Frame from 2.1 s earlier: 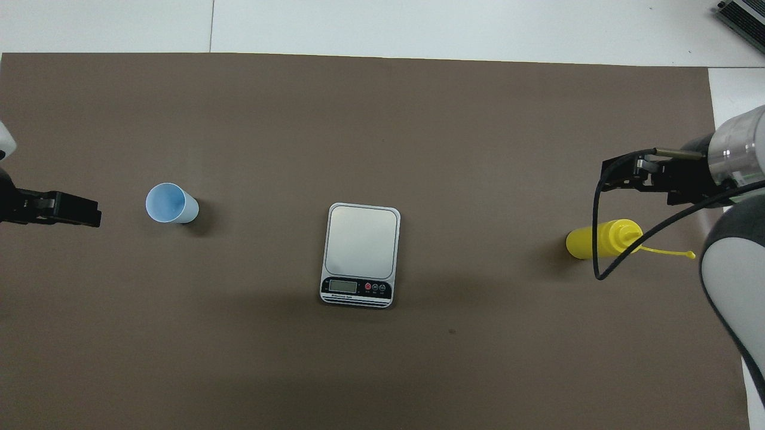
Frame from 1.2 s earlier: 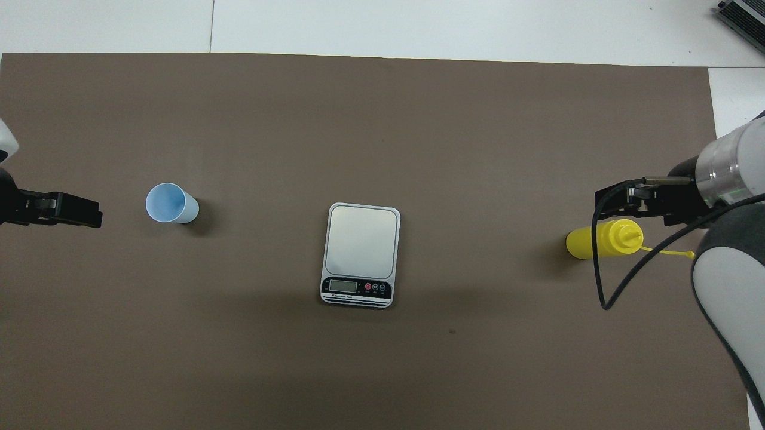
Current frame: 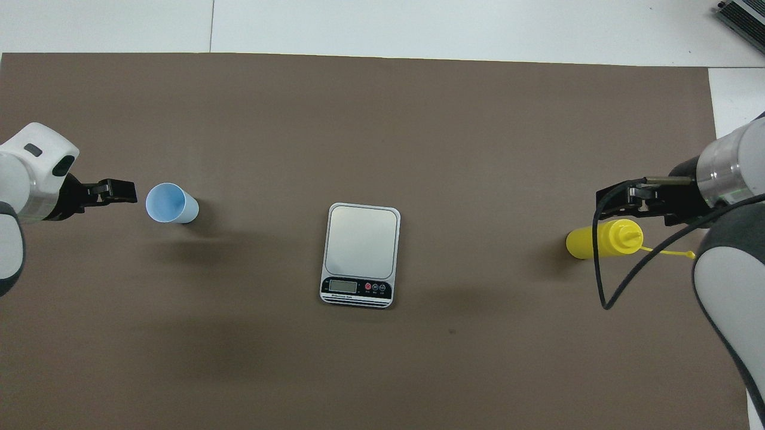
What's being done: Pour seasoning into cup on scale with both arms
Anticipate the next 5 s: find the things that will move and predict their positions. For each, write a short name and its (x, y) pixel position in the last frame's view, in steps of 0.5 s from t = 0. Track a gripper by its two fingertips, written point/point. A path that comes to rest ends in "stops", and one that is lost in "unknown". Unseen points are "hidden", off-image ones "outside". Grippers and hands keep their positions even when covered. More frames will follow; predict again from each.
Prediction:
light blue cup: (172, 204) (172, 204) (173, 204) (181, 179) (259, 183) (337, 211) (361, 230) stops
robot's left gripper: (145, 192)/(100, 207) (173, 199)/(133, 216) (168, 207)/(158, 211) (150, 184)/(149, 184) (243, 182)/(242, 183) (328, 215)/(327, 216) (348, 232)/(347, 232) (352, 234)/(346, 234) (345, 210)/(303, 219) (240, 188)/(185, 193) (133, 199)/(71, 195)
robot's right gripper: (666, 217)/(602, 211) (666, 217)/(602, 211) (666, 217)/(602, 211) (666, 217)/(602, 211) (666, 217)/(602, 211) (669, 217)/(605, 211) (680, 217)/(616, 209) (680, 217)/(616, 209) (679, 217)/(615, 209) (678, 215)/(615, 214) (696, 215)/(646, 229)

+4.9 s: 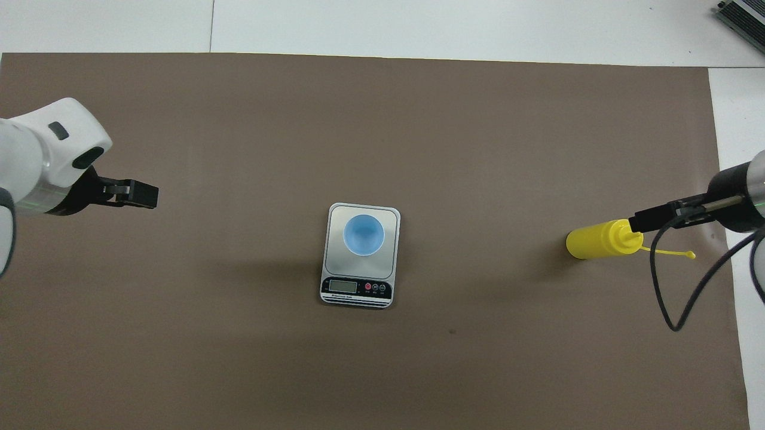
yellow squeeze bottle: (604, 239) (604, 239) (604, 239) (604, 239) (602, 238) (591, 233) (582, 231) (517, 212) (489, 204) (476, 201) (455, 204)
robot's left gripper: (157, 198)/(97, 195) (109, 197)/(44, 194) (108, 205)/(43, 202) (97, 206)/(30, 203) stops
robot's right gripper: (688, 212)/(633, 223) (711, 223)/(671, 246) (699, 238)/(674, 268) (657, 238)/(641, 272) (615, 223)/(598, 258) (591, 216)/(573, 250) (555, 210)/(543, 235) (504, 196)/(493, 217) (491, 190)/(482, 213) (478, 191)/(471, 215) (456, 192)/(451, 217)

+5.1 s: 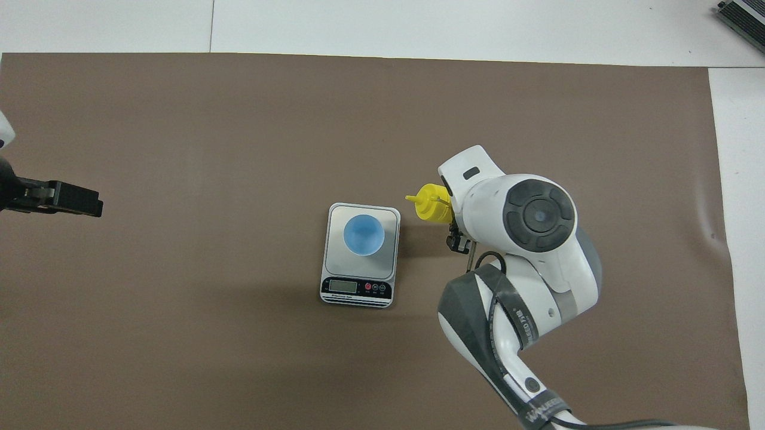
yellow squeeze bottle: (452, 204) (448, 191) (414, 185) (406, 193) (408, 200) (419, 196) (449, 197) (478, 197) (510, 194) (544, 192) (561, 203)
robot's right gripper: (457, 187)/(453, 213) (439, 174)/(444, 200) (400, 169)/(415, 190) (387, 177)/(408, 192) (389, 188)/(410, 200) (400, 181)/(418, 196) (453, 177)/(457, 201) (487, 193)/(479, 218) (515, 185)/(505, 209) (545, 183)/(536, 206) (547, 192)/(540, 213)

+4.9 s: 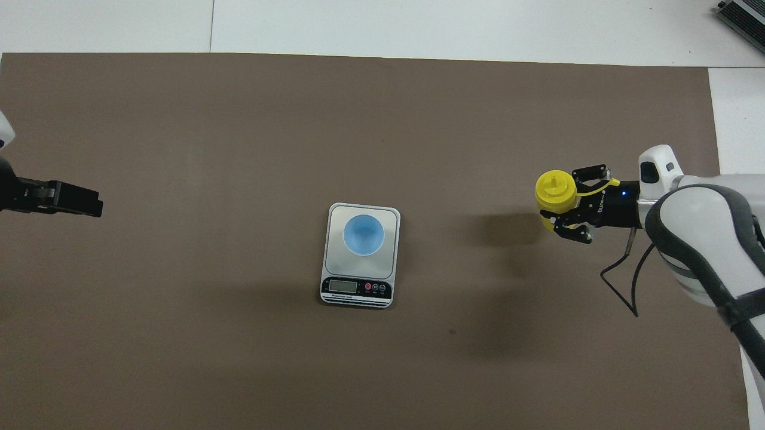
yellow squeeze bottle: (557, 199) (572, 214) (584, 220) (594, 225) stops
robot's right gripper: (548, 190)/(541, 212) (561, 204)/(555, 225) (582, 201)/(572, 238) (616, 202)/(604, 243) (660, 190)/(651, 236) (684, 185)/(668, 233) (676, 195)/(645, 237) (646, 193)/(601, 226) (671, 180)/(609, 186) (676, 189)/(613, 189) (671, 190)/(609, 184)

